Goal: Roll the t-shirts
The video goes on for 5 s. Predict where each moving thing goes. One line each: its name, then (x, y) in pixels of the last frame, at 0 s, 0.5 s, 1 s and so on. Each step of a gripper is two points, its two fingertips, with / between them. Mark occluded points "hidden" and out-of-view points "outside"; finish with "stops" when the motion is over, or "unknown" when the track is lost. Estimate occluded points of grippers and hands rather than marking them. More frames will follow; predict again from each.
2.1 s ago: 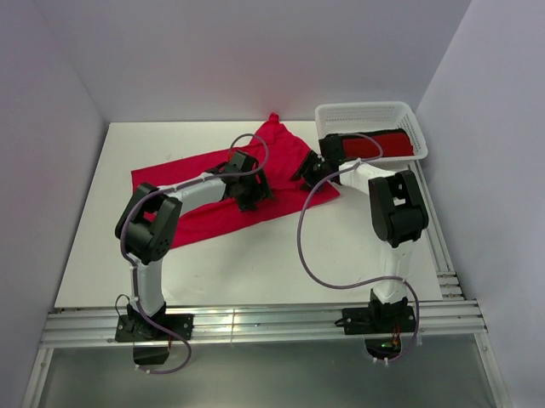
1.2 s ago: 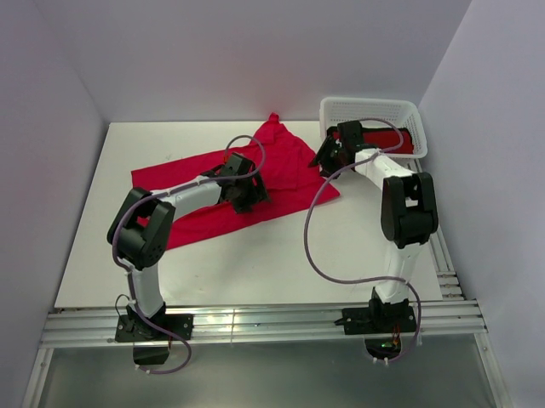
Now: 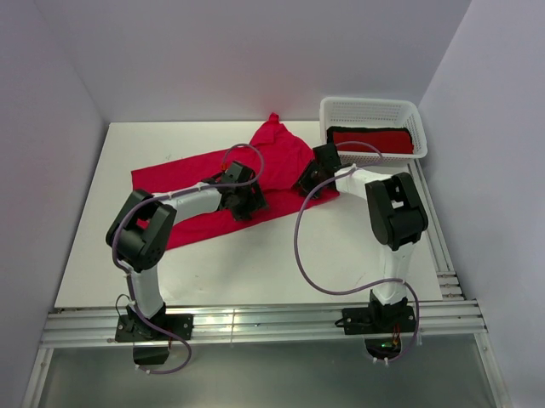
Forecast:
red t-shirt: (232, 189) (232, 189) (232, 188) (232, 188) (232, 188) (232, 188) (232, 188) (232, 188) (232, 188) (232, 187) (242, 200)
robot's left gripper: (251, 217)/(268, 209) (251, 217)/(268, 209) (251, 217)/(268, 209) (251, 217)/(268, 209) (251, 217)/(268, 209) (248, 219)/(266, 210) (179, 232)/(195, 213) (162, 264)/(173, 241) (155, 259)/(162, 238) (152, 249)/(155, 240) (151, 245)/(151, 245)
robot's right gripper: (292, 187)/(299, 193) (292, 185)/(296, 188) (288, 170)/(288, 170) (273, 157)/(273, 157) (257, 150)/(258, 150) (267, 151)/(276, 158) (323, 198)/(338, 211) (323, 197)/(335, 210) (331, 195)/(335, 200) (334, 198)/(334, 198) (340, 223)/(340, 223)

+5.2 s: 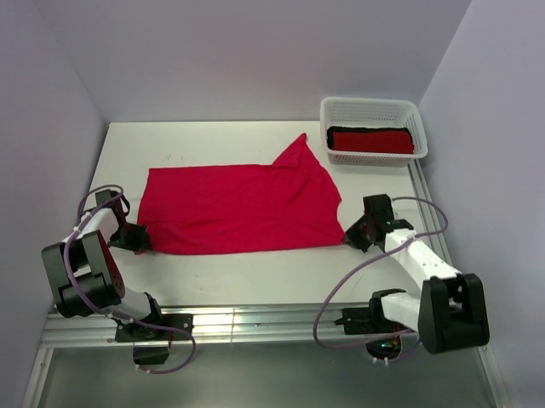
red t-shirt: (245, 205) (248, 220) (249, 222) (249, 222) (249, 222) (249, 222) (249, 222) (247, 221) stops
robot's left gripper: (150, 249)/(150, 249) (148, 263)/(151, 257) (125, 260)/(137, 238) (127, 198)/(142, 175) (141, 185)/(156, 166) (156, 177)/(167, 166) (161, 177)/(161, 177) (142, 186)/(142, 186) (137, 184)/(137, 184) stops
robot's right gripper: (344, 240)/(344, 240) (348, 266)/(358, 276) (347, 212)/(361, 225) (310, 167)/(322, 176) (303, 166)/(314, 173) (303, 164)/(314, 170) (302, 163)/(313, 169) (294, 151)/(305, 156) (292, 148)/(303, 153) (295, 149)/(307, 152) (295, 137)/(304, 140)

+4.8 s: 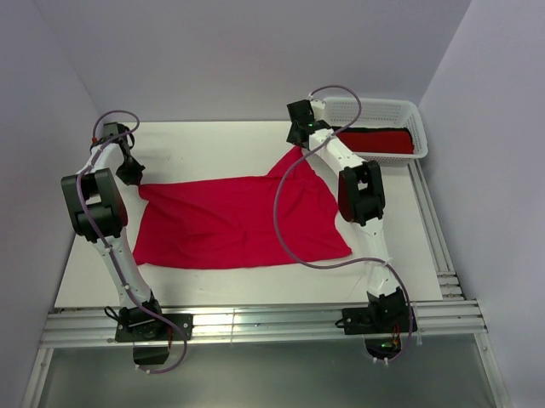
robot's left gripper: (138, 184)/(138, 184) (141, 180)/(141, 180) (144, 179)/(144, 179) (143, 177)/(143, 177) (143, 177)/(143, 177) (143, 177)/(143, 177) (146, 177)/(146, 177) (150, 177)/(150, 177) stops
robot's right gripper: (295, 140)/(306, 144) (294, 158)/(302, 162) (289, 170)/(298, 174) (291, 175)/(295, 177) (290, 173)/(290, 173) (249, 119)/(265, 133) (277, 123)/(293, 131) (283, 139)/(298, 143) (291, 153)/(304, 154) (293, 159)/(304, 159) (301, 157)/(301, 157)

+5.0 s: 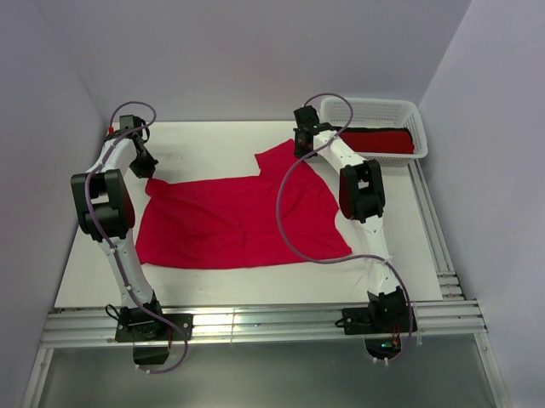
robot's left gripper: (151, 177)/(151, 177) (146, 177)/(146, 177) (145, 177)/(145, 177) (146, 182)/(146, 182) (140, 183)/(140, 183) (140, 182)/(140, 182) (139, 188)/(139, 188) (135, 189)/(135, 189) (135, 198)/(135, 198) (136, 207)/(136, 207) (134, 215)/(134, 215)
robot's right gripper: (301, 158)/(301, 158) (308, 152)/(308, 152) (310, 142)/(310, 142) (313, 151)/(313, 151) (315, 153)/(315, 153) (318, 153)/(318, 153) (320, 162)/(320, 162) (324, 163)/(324, 163) (327, 172)/(327, 172) (330, 185)/(330, 185) (334, 197)/(334, 197)

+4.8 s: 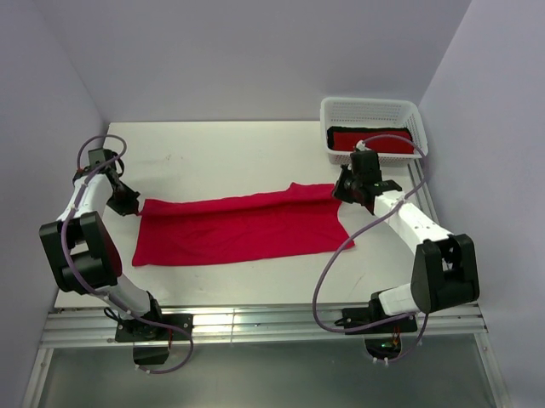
robot's left gripper: (135, 212)/(135, 212) (136, 221)/(136, 221) (139, 229)/(141, 226) (123, 207)/(135, 195) (143, 208)/(156, 197) (147, 205)/(149, 203) (147, 205)/(147, 205) (147, 205)/(147, 205) (147, 206)/(147, 206) (143, 209)/(143, 209) (143, 188)/(159, 178)
robot's right gripper: (333, 193)/(333, 193) (334, 204)/(334, 204) (323, 216)/(335, 220) (312, 183)/(330, 187) (294, 190)/(311, 188) (292, 187)/(299, 186) (294, 186)/(294, 186) (291, 213)/(291, 213) (291, 245)/(292, 245) (281, 222)/(301, 222) (297, 209)/(312, 208)

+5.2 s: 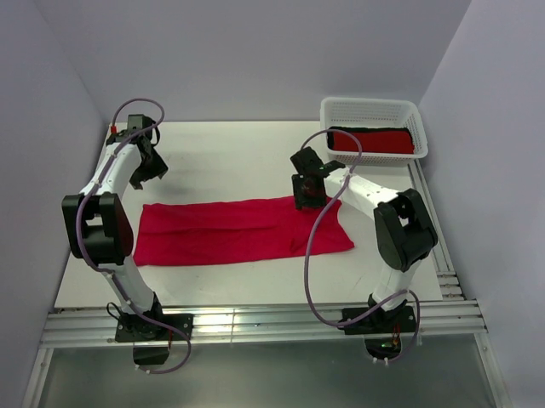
red t-shirt: (242, 229) (242, 229) (242, 229) (243, 229) (243, 229) (243, 229) (241, 229) (231, 223) (224, 212) stops
robot's left gripper: (142, 188)/(159, 178) (144, 193)/(160, 184) (145, 197)/(160, 187) (147, 199)/(162, 189) (147, 202)/(162, 193) (142, 207)/(157, 197) (149, 210)/(156, 205) (150, 212)/(150, 212) (170, 232)/(170, 232) (186, 258)/(186, 258) (174, 285)/(193, 268)
robot's right gripper: (300, 208)/(313, 207) (308, 208)/(308, 208) (316, 216)/(316, 216) (324, 237)/(324, 237) (336, 242)/(336, 242) (334, 250)/(345, 252) (328, 258)/(338, 261) (312, 228)/(321, 230) (281, 177)/(289, 179) (260, 156)/(268, 159) (256, 139)/(266, 145)

